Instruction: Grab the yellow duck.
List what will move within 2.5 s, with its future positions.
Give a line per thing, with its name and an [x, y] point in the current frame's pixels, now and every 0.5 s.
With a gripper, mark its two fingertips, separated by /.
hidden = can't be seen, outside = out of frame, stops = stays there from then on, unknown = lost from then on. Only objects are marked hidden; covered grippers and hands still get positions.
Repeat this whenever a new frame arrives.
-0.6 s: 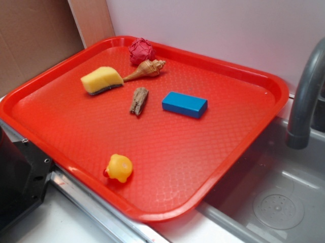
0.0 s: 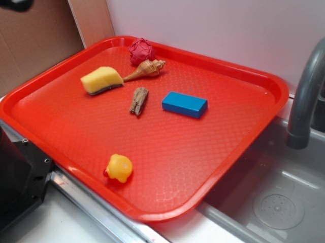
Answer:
robot's right gripper: [0, 2]/[30, 7] [30, 41]/[69, 40] [67, 91]/[105, 97] [100, 135]/[138, 147] [114, 168]/[151, 186] [122, 175]/[147, 187]

